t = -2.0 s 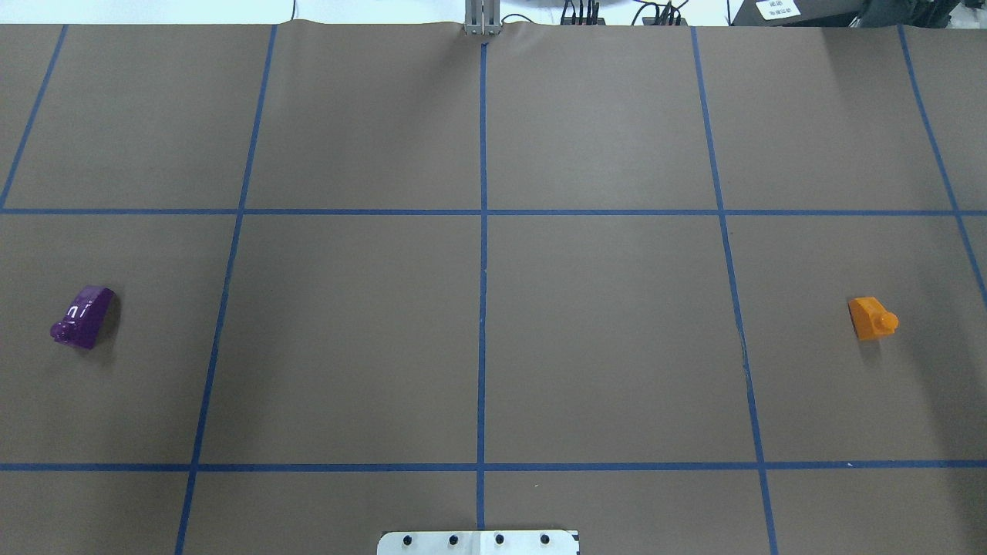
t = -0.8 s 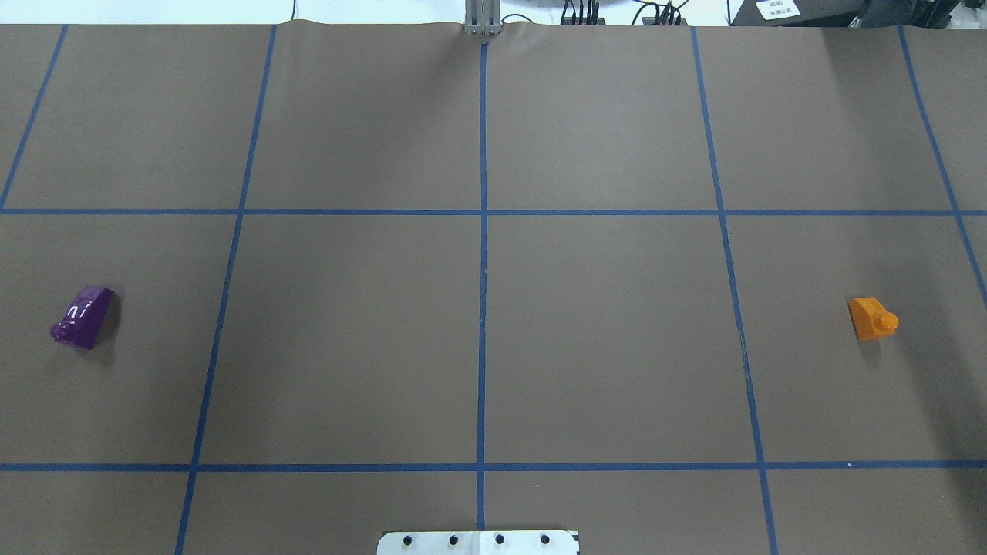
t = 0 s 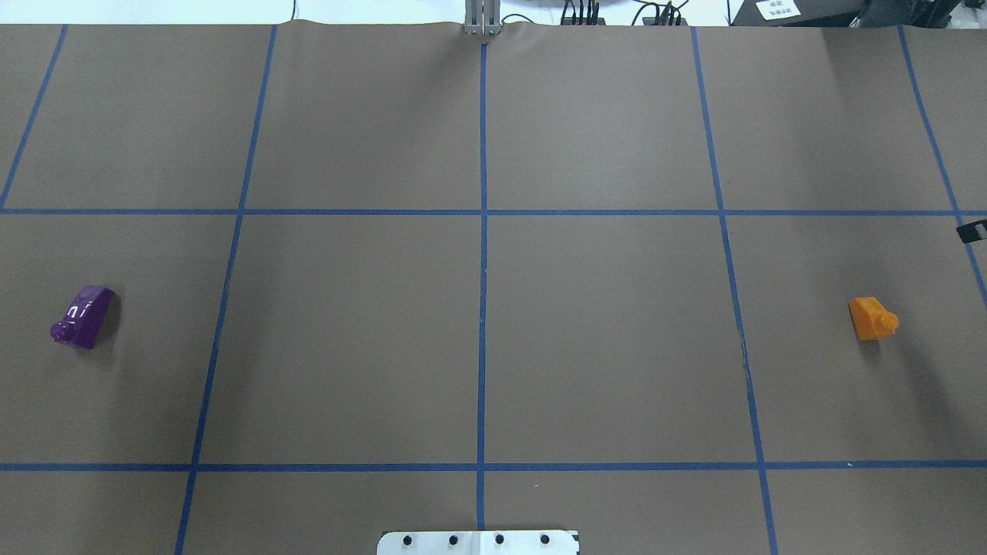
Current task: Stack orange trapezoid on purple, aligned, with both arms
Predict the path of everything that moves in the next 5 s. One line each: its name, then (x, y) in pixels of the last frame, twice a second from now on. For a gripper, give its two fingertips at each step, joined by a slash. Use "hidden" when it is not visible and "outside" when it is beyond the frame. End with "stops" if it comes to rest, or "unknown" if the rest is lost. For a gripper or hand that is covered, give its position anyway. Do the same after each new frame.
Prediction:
purple trapezoid block: (85, 316) (85, 316) (85, 316) (85, 316) (85, 316) (97, 311) (140, 295) (262, 292) (398, 296) (467, 301) (478, 306)
robot's left gripper: outside (22, 284)/(75, 296) (50, 312)/(102, 324) (64, 324)/(108, 336) (72, 329)/(104, 337) (84, 328)/(103, 333) (117, 307)/(137, 312) (229, 287)/(251, 289) (391, 310)/(413, 312) (465, 316)/(487, 317) (471, 322)/(492, 323)
robot's right gripper: (963, 235)/outside (903, 251)/(952, 233) stops

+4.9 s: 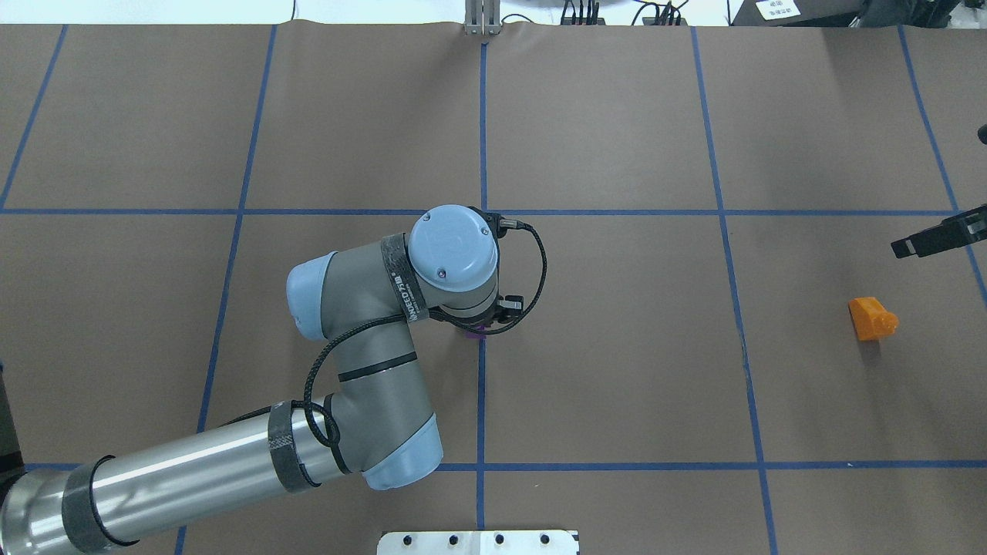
robot's left gripper: (471, 321)/(492, 323) (469, 323)/(490, 325) (473, 327)/(494, 328) (474, 330)/(495, 331) (474, 333)/(498, 335) (456, 320)/(515, 324) (361, 276)/(422, 295) (152, 203)/(205, 237) (72, 181)/(123, 219) stops
robot's right gripper: (896, 250)/(945, 231) (896, 249)/(945, 230) (896, 249)/(945, 230) (896, 249)/(945, 230) (897, 249)/(945, 230) (897, 250)/(947, 233) (920, 274)/(973, 265) (900, 294)/(956, 290) (876, 310)/(929, 305) (865, 323)/(915, 317) (866, 328)/(887, 325)

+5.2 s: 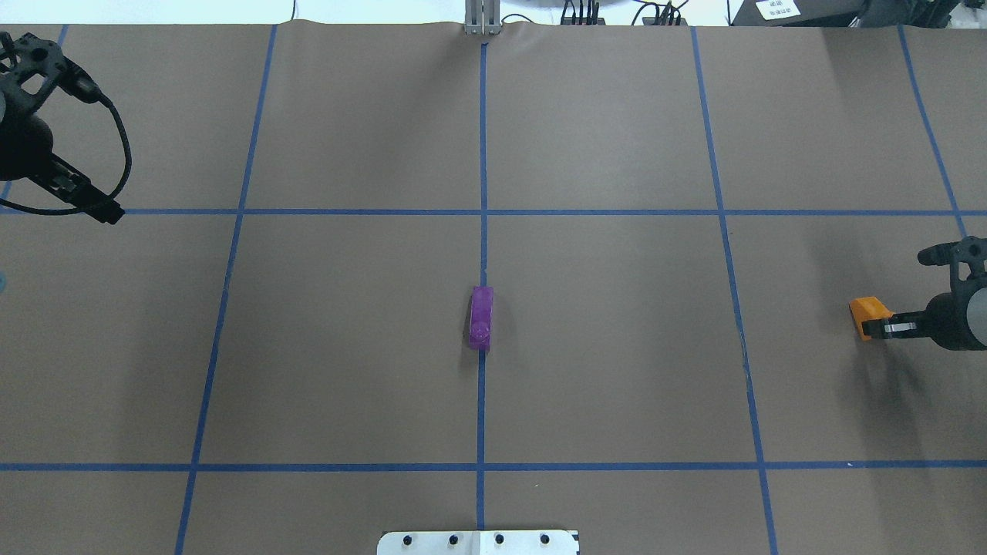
orange trapezoid block: (873, 319) (834, 294) (739, 247) (625, 263) (517, 280) (484, 301) hidden hidden hidden hidden hidden
robot's left gripper: (69, 182)/(121, 219) (12, 189)/(69, 222) outside outside outside stops
robot's right gripper: (865, 327)/(884, 325) (828, 303)/(848, 301) (720, 254)/(743, 254) (590, 265)/(615, 268) (499, 284)/(524, 288) (473, 310)/(497, 312) (471, 323)/(495, 325) stops

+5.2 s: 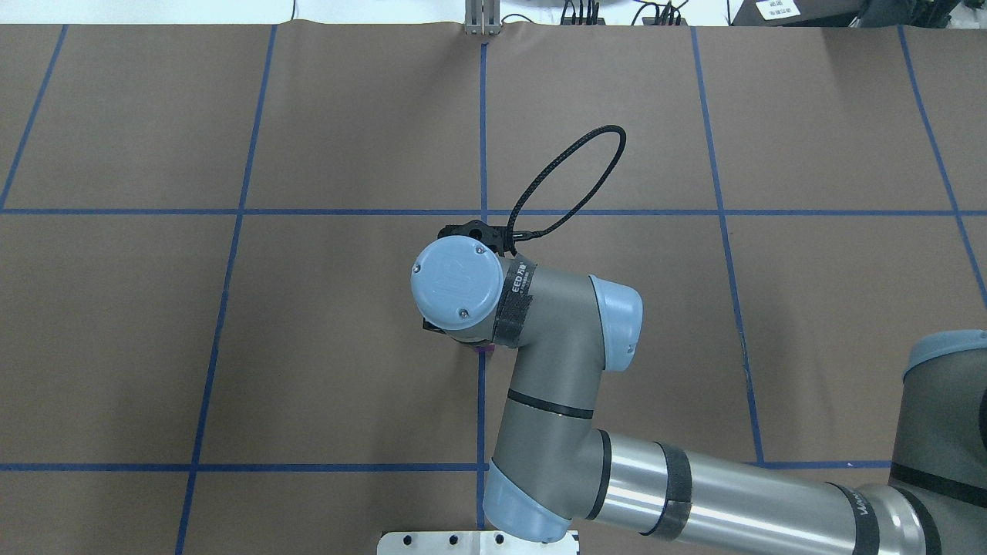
robot's right gripper: (471, 330)/(494, 331) (473, 330)/(495, 331) (467, 330)/(490, 329) (448, 328)/(498, 326) (462, 297)/(526, 296) (590, 218)/(659, 213) (778, 180)/(843, 160) outside outside outside outside

